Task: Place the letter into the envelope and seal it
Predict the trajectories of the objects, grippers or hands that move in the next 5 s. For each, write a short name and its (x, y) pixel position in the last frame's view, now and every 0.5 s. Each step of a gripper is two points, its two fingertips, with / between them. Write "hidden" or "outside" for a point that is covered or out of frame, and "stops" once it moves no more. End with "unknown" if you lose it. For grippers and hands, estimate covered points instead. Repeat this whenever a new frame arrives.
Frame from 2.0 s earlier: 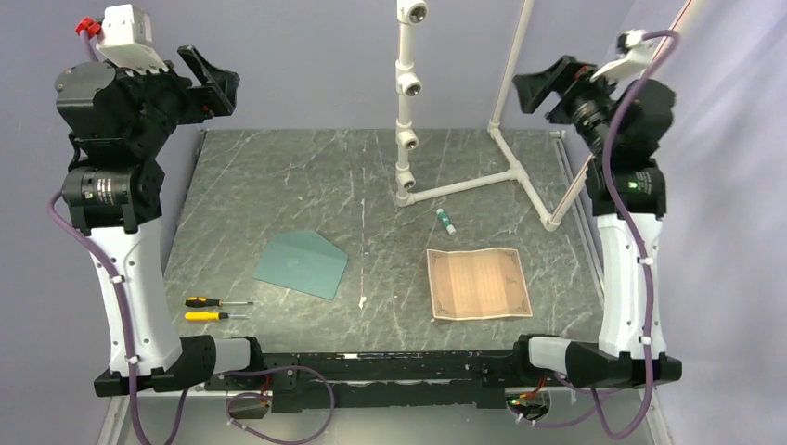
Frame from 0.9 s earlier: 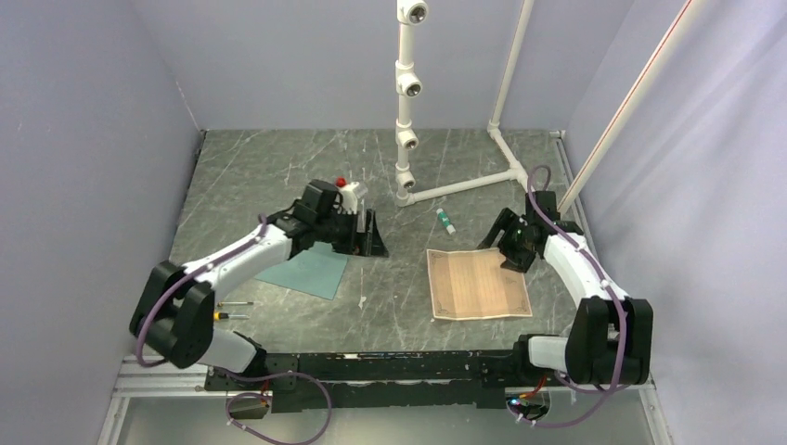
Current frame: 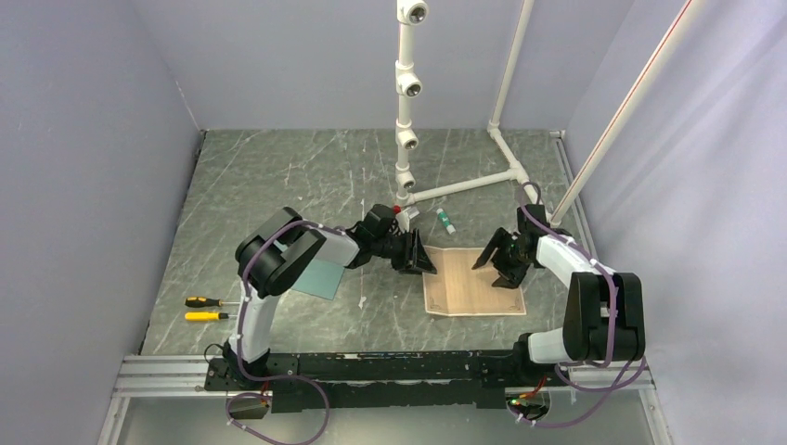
tan paper letter: (473, 282) (443, 262) (415, 216) (397, 219) (419, 212) (410, 181) (416, 192) (416, 211) (413, 210) (411, 190) (410, 166)
robot's left gripper: (429, 273)/(435, 272) (418, 255)/(418, 255) (394, 212)/(394, 212) (374, 217)/(374, 217) (367, 196)/(376, 226) (351, 145)/(367, 191) (394, 153)/(405, 182) (388, 191)/(388, 206) (391, 203)/(391, 204) (385, 185)/(385, 185) (387, 167)/(387, 167)
robot's right gripper: (475, 268)/(494, 284) (467, 252)/(487, 267) (453, 183)/(473, 172) (429, 214)/(436, 195) (433, 202)/(433, 201) (437, 165)/(437, 164) (436, 165)/(436, 164) (429, 179)/(429, 179) (429, 187)/(429, 186) (441, 160)/(467, 140) (458, 138)/(466, 133)

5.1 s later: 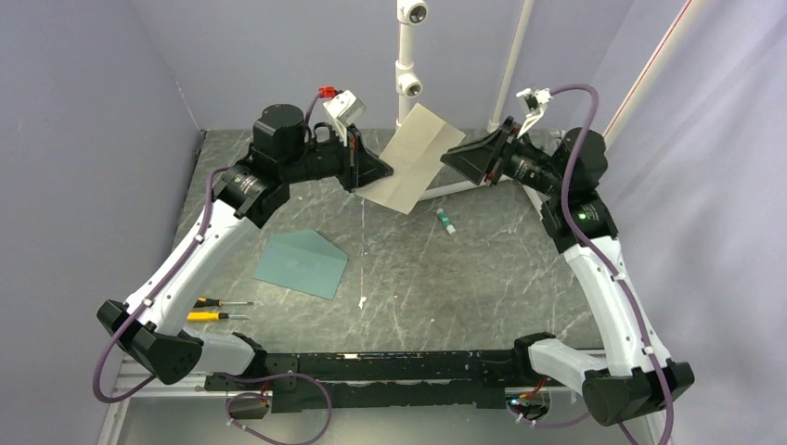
tan paper letter: (409, 159) (416, 151) (419, 148) (414, 149) (412, 150) (416, 147) (422, 145) (408, 167) (405, 170) (401, 161) (405, 140)
robot's left gripper: (392, 169)/(392, 169) (406, 175)/(406, 175) (402, 159)/(402, 159) (411, 168)/(411, 168) (410, 168)/(410, 168) (407, 163)/(407, 163) (391, 153)/(402, 170) (393, 159)/(398, 184) (398, 186)/(398, 186) (394, 184)/(393, 189) (397, 166)/(397, 180)
robot's right gripper: (443, 154)/(449, 149) (432, 150)/(442, 146) (456, 146)/(472, 136) (428, 138)/(435, 134) (425, 135)/(424, 129) (428, 138)/(426, 132) (428, 135)/(428, 135) (419, 146)/(419, 146) (417, 147)/(417, 146) (420, 134)/(420, 134) (431, 104)/(431, 104)

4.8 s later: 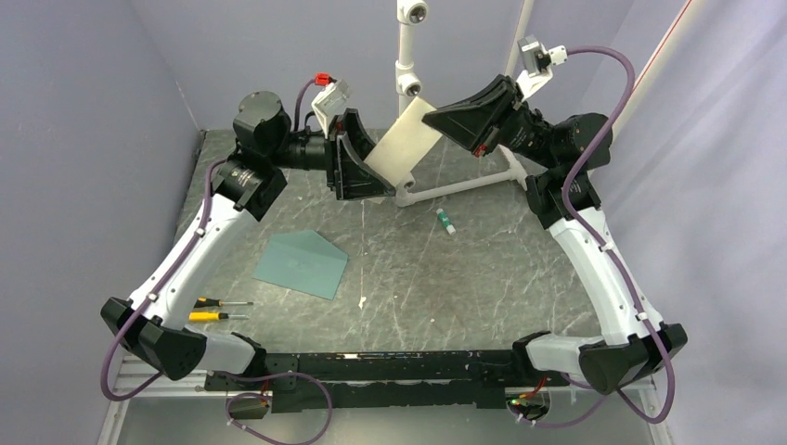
tan paper letter: (403, 143) (409, 136) (410, 137) (398, 174) (395, 196) (393, 205) (393, 205) (390, 195) (396, 206) (397, 212) (397, 219)
teal envelope: (301, 263) (301, 263) (301, 263) (301, 263) (301, 263) (301, 263) (301, 263) (301, 263) (303, 263) (314, 265) (325, 266)
robot's left gripper: (398, 169)/(396, 188) (385, 151)/(386, 160) (382, 158)/(382, 158) (359, 190)/(359, 190) (357, 200)/(357, 200) (358, 208)/(358, 208) (358, 206)/(358, 210) (318, 155)/(347, 183) (258, 221)/(289, 208) (246, 260)/(271, 242) (271, 265)/(295, 252)
robot's right gripper: (425, 113)/(425, 113) (450, 95)/(451, 94) (442, 108)/(448, 95) (431, 155)/(448, 116) (385, 202)/(391, 165) (383, 206)/(385, 192) (381, 204)/(381, 204) (385, 197)/(385, 197) (391, 202)/(391, 202) (392, 211)/(393, 211) (393, 213)/(393, 213)

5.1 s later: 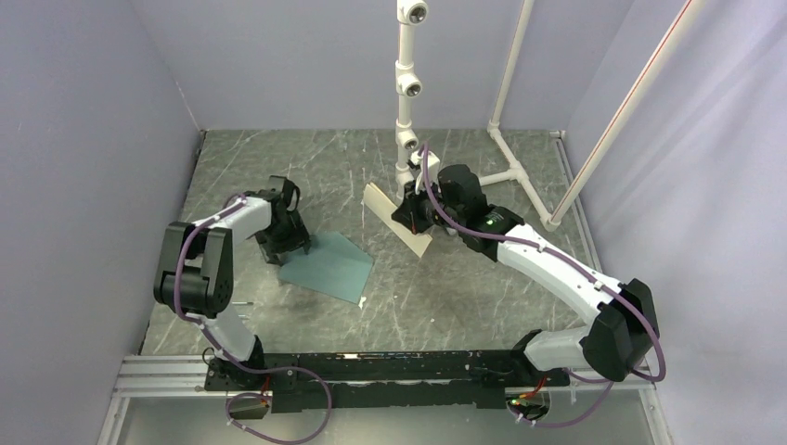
tan paper letter: (397, 220) (405, 237) (415, 269) (411, 276) (393, 221) (368, 205) (366, 206) (360, 214) (360, 221) (368, 234) (377, 247)
teal envelope: (327, 267) (364, 269) (364, 269) (358, 277) stops
robot's left gripper: (281, 264)/(305, 253) (325, 247)/(346, 245) (318, 239)/(343, 234) (314, 247)/(340, 240) (331, 219)/(353, 213) (348, 185)/(353, 182) (350, 176)/(350, 176) (352, 187)/(352, 187) (353, 193)/(353, 193) (336, 190)/(351, 200) (311, 282)/(332, 267)
robot's right gripper: (393, 216)/(393, 215) (401, 232)/(401, 231) (412, 264)/(412, 263) (414, 276)/(415, 276) (391, 209)/(391, 209) (366, 199)/(366, 199) (363, 203)/(366, 198) (359, 225)/(358, 219) (359, 228)/(358, 223) (358, 214)/(358, 213) (381, 263)/(381, 263)

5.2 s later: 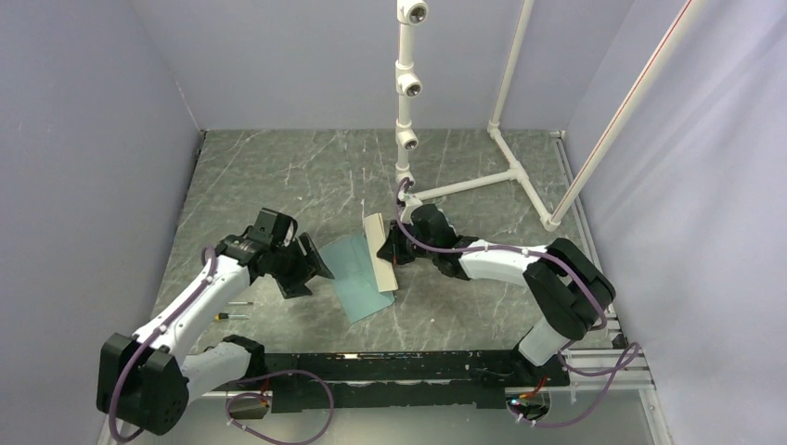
tan paper letter: (380, 252) (379, 258) (378, 265) (378, 274) (371, 282) (371, 284) (371, 286) (370, 286) stops
robot's left gripper: (310, 291)/(331, 277) (315, 310)/(333, 295) (328, 309)/(335, 302) (330, 308)/(333, 305) (330, 308)/(334, 305) (331, 307)/(334, 304) (333, 303)/(337, 300) stops
robot's right gripper: (379, 253)/(379, 253) (381, 255)/(381, 255) (378, 266)/(379, 266) (374, 279)/(374, 279) (373, 283)/(373, 283) (377, 284)/(377, 284) (370, 287)/(370, 287) (368, 283)/(373, 284) (375, 283)/(376, 283) (366, 283)/(367, 283) (369, 280)/(372, 281)

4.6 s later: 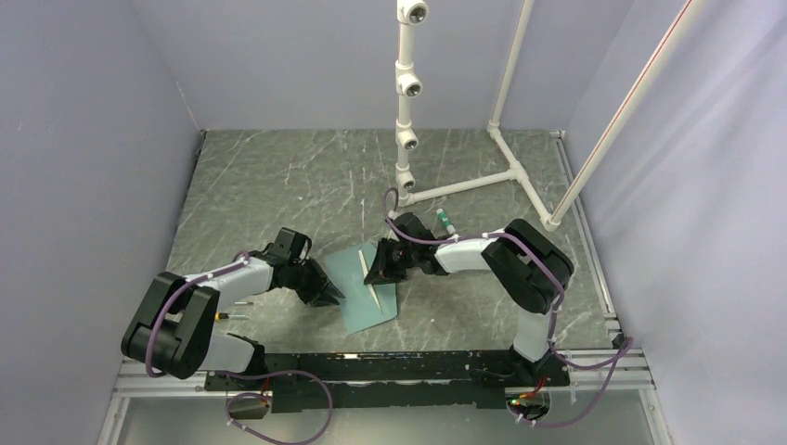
green and white glue stick: (445, 221) (445, 221) (445, 221) (445, 221) (445, 221) (445, 221) (445, 221) (445, 221) (445, 222) (415, 228) (379, 237)
robot's left gripper: (336, 302)/(342, 296) (336, 300)/(341, 295) (336, 300)/(341, 295) (335, 298)/(342, 291) (344, 290)/(349, 285) (327, 286)/(336, 279) (295, 263)/(321, 249) (292, 245)/(321, 234) (298, 227)/(326, 217) (323, 225)/(345, 219) (346, 227)/(362, 230)
robot's right gripper: (365, 282)/(367, 283) (371, 282)/(373, 282) (372, 278)/(385, 278) (372, 278)/(387, 276) (364, 277)/(375, 276) (377, 250)/(392, 249) (451, 225)/(468, 229) (447, 227)/(460, 228) (446, 228)/(453, 228) (434, 223)/(438, 222) (377, 246)/(379, 242)

